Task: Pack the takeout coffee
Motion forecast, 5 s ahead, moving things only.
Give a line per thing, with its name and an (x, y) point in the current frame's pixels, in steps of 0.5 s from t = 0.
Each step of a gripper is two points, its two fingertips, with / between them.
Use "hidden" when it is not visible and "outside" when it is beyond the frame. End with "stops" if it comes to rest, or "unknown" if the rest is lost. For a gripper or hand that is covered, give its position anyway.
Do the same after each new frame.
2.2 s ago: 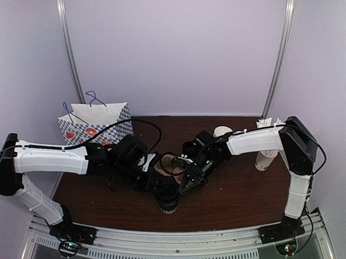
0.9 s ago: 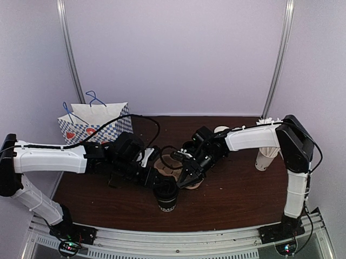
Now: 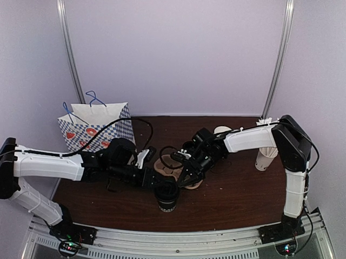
robot's left gripper: (158, 183)/(164, 184) (154, 183)/(162, 184) (154, 165)/(164, 169) (148, 195)/(154, 204) (143, 190)/(159, 204) (142, 183)/(159, 197) (132, 176)/(150, 190) (137, 183)/(155, 191) (143, 181)/(160, 187) (145, 182)/(160, 187) (148, 183)/(163, 187)
robot's right gripper: (177, 186)/(178, 187) (177, 186)/(178, 187) (182, 178)/(183, 179) (176, 165)/(178, 164) (168, 179)/(170, 178) (173, 187)/(175, 186) (180, 188)/(180, 188) (180, 183)/(181, 183) (177, 183)/(179, 183) (175, 182)/(177, 183) (176, 186)/(177, 187)

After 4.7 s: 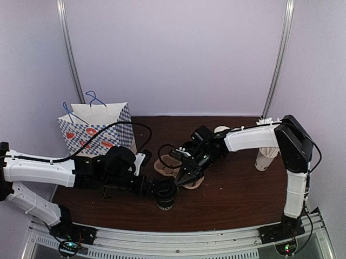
black lidded coffee cup: (165, 193) (165, 193) (165, 193) (164, 194) (163, 195) (160, 195) stops
robot's left gripper: (147, 183)/(161, 187) (148, 183)/(162, 187) (150, 183)/(164, 186) (151, 183)/(165, 186) (151, 183)/(165, 187) (150, 185)/(162, 187) (148, 183)/(161, 186) (145, 169)/(160, 178) (137, 184)/(153, 189) (137, 184)/(153, 189) (145, 179)/(157, 186)
robot's right gripper: (175, 184)/(177, 185) (176, 186)/(178, 188) (177, 189)/(179, 190) (176, 188)/(178, 189) (173, 188)/(174, 189) (172, 189)/(173, 190) (173, 184)/(175, 186) (173, 175)/(175, 176) (172, 181)/(174, 182) (169, 186)/(171, 187) (170, 195)/(172, 196)

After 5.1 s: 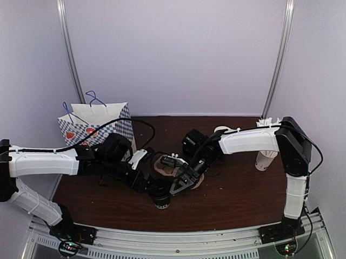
black lidded coffee cup: (160, 193) (161, 193) (162, 193) (161, 193) (161, 193) (161, 193) (160, 193) (160, 194) (160, 191) (161, 189) (161, 201)
robot's left gripper: (146, 180)/(158, 187) (148, 180)/(157, 187) (152, 181)/(160, 187) (152, 178)/(161, 185) (152, 164)/(163, 168) (148, 169)/(157, 170) (149, 176)/(157, 176) (149, 177)/(155, 177) (149, 179)/(154, 178) (147, 179)/(152, 178) (143, 172)/(153, 173)
robot's right gripper: (172, 193)/(173, 194) (174, 184)/(175, 185) (172, 185)/(174, 186) (172, 182)/(174, 184) (179, 183)/(182, 183) (174, 191)/(178, 191) (169, 195)/(172, 195) (169, 196)/(172, 195) (168, 196)/(172, 196) (175, 200)/(180, 198) (175, 193)/(179, 190)

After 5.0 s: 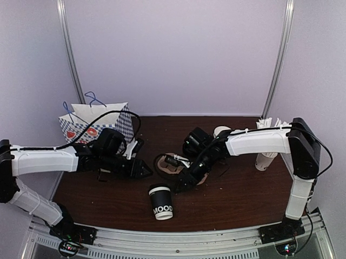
black lidded coffee cup: (161, 201) (158, 202) (152, 201) (155, 200) (163, 199) (170, 195) (174, 193) (171, 197) (167, 202) (164, 205) (163, 206)
robot's left gripper: (144, 173)/(152, 174) (141, 184)/(162, 188) (140, 201)/(162, 204) (152, 192)/(168, 197) (160, 191)/(171, 201) (171, 181)/(178, 195) (170, 183)/(177, 199) (163, 185)/(170, 203) (152, 190)/(159, 208) (141, 189)/(149, 205) (135, 188)/(147, 198)
robot's right gripper: (175, 192)/(179, 190) (179, 185)/(183, 182) (182, 177)/(186, 173) (185, 175)/(189, 171) (187, 173)/(191, 170) (188, 176)/(192, 175) (185, 185)/(189, 179) (181, 190)/(184, 183) (178, 196)/(181, 187) (175, 203)/(177, 193) (177, 194)/(179, 187)

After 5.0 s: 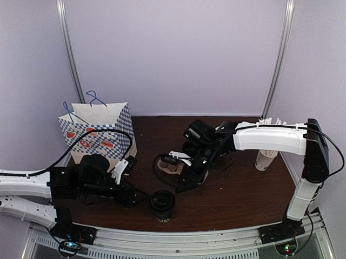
black lidded coffee cup: (163, 206) (164, 209) (165, 210) (165, 210) (165, 211) (165, 211) (165, 209) (166, 208) stops
robot's left gripper: (136, 188)/(148, 196) (143, 200)/(150, 201) (147, 201)/(153, 202) (148, 201)/(154, 202) (148, 201)/(154, 202) (148, 202)/(153, 202) (153, 199)/(157, 199) (152, 195)/(157, 195) (150, 185)/(158, 188) (148, 186)/(159, 191) (157, 197)/(166, 202)
robot's right gripper: (177, 192)/(179, 186) (174, 193)/(176, 191) (177, 201)/(179, 200) (178, 204)/(180, 203) (177, 208)/(180, 207) (177, 209)/(179, 210) (178, 211)/(179, 212) (176, 205)/(178, 205) (180, 188)/(183, 184) (189, 189)/(189, 182) (188, 201)/(189, 196)

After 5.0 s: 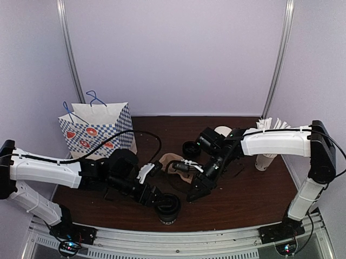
black lidded coffee cup: (168, 208) (167, 208) (167, 208) (167, 208) (167, 208) (167, 208) (167, 208) (167, 208) (191, 192) (233, 174) (261, 175)
robot's left gripper: (157, 197)/(166, 202) (159, 198)/(167, 202) (160, 199)/(168, 202) (164, 180)/(175, 187) (130, 145)/(148, 158) (95, 125)/(117, 130) (100, 130)/(122, 136) (104, 135)/(125, 141) (106, 134)/(126, 141) (109, 133)/(129, 140) (113, 136)/(132, 144)
robot's right gripper: (188, 201)/(189, 197) (179, 204)/(181, 203) (178, 205)/(180, 206) (178, 187)/(180, 184) (184, 181)/(182, 168) (173, 212)/(163, 193) (172, 211)/(162, 192) (169, 212)/(161, 195) (186, 194)/(180, 177) (239, 170)/(242, 157) (259, 171)/(265, 160)

